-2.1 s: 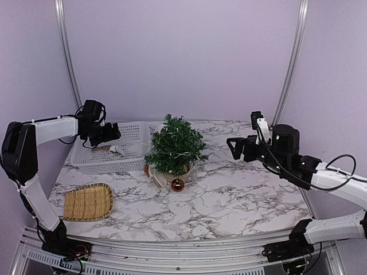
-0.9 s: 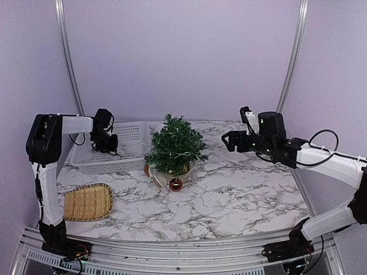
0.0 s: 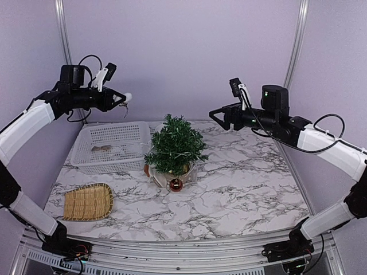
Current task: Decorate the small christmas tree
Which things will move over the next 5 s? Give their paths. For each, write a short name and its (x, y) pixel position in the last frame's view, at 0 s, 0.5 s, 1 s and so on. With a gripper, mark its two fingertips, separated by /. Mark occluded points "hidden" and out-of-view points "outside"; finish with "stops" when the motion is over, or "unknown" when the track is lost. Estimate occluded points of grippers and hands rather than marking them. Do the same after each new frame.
white cotton ornament: (123, 98) (145, 112) (167, 127) (174, 133) (174, 136) (175, 136) (194, 132) (213, 132) (212, 134) (201, 130) (196, 131)
robot's left gripper: (123, 98)/(125, 99) (159, 111)/(160, 115) (172, 124)/(172, 128) (173, 129)/(173, 133) (175, 133)/(175, 137) (175, 131)/(175, 139) (164, 109)/(173, 132) (149, 94)/(166, 107) (144, 95)/(163, 105) (144, 97)/(163, 108) (142, 98)/(161, 109)
robot's right gripper: (210, 114)/(222, 110) (195, 103)/(199, 98) (180, 123)/(182, 117) (179, 128)/(181, 122) (176, 137)/(177, 133) (177, 136)/(177, 136) (202, 125)/(202, 125) (225, 135)/(225, 135) (214, 137)/(214, 137) (205, 130)/(205, 130) (199, 134)/(199, 134)

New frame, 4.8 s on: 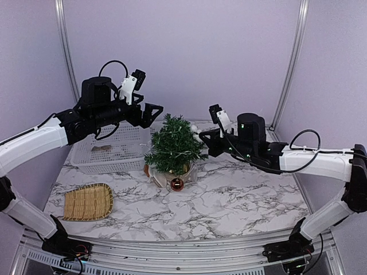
white cotton ornament: (196, 133) (197, 126) (197, 123) (196, 127) (194, 130) (194, 128) (193, 126) (194, 126) (194, 127) (196, 130) (197, 131)
robot's left gripper: (143, 98)/(162, 109) (141, 98)/(161, 109) (141, 97)/(160, 108) (142, 99)/(161, 110) (142, 100)/(161, 111) (142, 101)/(161, 112) (142, 102)/(161, 113) (142, 103)/(160, 115) (138, 104)/(157, 115) (136, 104)/(155, 114) (125, 109)/(144, 112)
robot's right gripper: (200, 135)/(200, 135) (202, 128)/(202, 128) (200, 125)/(200, 125) (197, 137)/(198, 137) (195, 135)/(200, 133) (194, 129)/(200, 127) (194, 129)/(194, 129) (191, 133)/(194, 133) (195, 129)/(205, 126) (198, 128)/(204, 126) (194, 134)/(201, 131)

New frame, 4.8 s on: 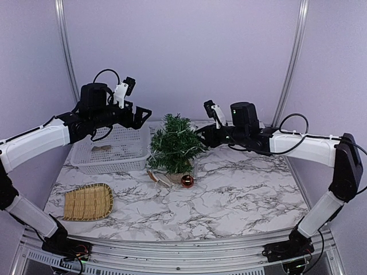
brown burlap bow: (102, 148) (102, 148) (102, 148) (102, 148) (108, 151) (115, 152) (116, 152) (117, 153) (117, 147) (116, 130) (123, 118)
robot's left gripper: (132, 105)/(150, 113) (105, 119)/(125, 116) (88, 144)/(106, 138) (94, 145)/(111, 144) (102, 151)/(116, 149) (107, 145)/(119, 144) (109, 148)/(115, 152) (113, 151)/(116, 153) (115, 154)/(117, 155) (116, 140)/(116, 140) (119, 117)/(119, 117)
robot's right gripper: (194, 135)/(200, 133) (197, 125)/(209, 121) (201, 123)/(215, 119) (202, 122)/(217, 118) (202, 120)/(217, 116) (201, 120)/(216, 116) (200, 122)/(214, 118) (199, 123)/(213, 119) (200, 123)/(214, 119) (200, 123)/(214, 119) (202, 120)/(216, 117)

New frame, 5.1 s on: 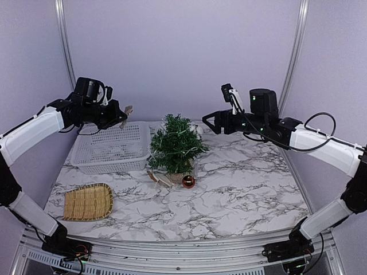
brown burlap bow: (126, 116) (150, 125) (158, 139) stops
robot's left gripper: (125, 117)/(125, 117) (150, 125)/(150, 125) (161, 137)/(161, 137) (161, 139)/(165, 136) (157, 140)/(163, 136) (157, 132)/(160, 131) (162, 138)/(162, 138) (163, 138)/(165, 137) (151, 131)/(157, 129) (110, 106)/(129, 97) (93, 116)/(110, 107)
robot's right gripper: (203, 119)/(218, 116) (209, 120)/(224, 118) (211, 121)/(227, 119) (211, 121)/(227, 119) (211, 121)/(227, 119) (211, 121)/(227, 119) (211, 121)/(227, 119) (210, 122)/(226, 120) (209, 121)/(226, 119) (210, 109)/(227, 108) (237, 102)/(253, 109)

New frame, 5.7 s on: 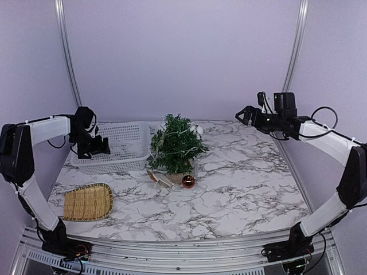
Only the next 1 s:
white plastic basket: (111, 147) (98, 152) (95, 154)
robot's left gripper: (90, 157)/(109, 153) (66, 165)/(84, 158) (77, 141)/(94, 131)

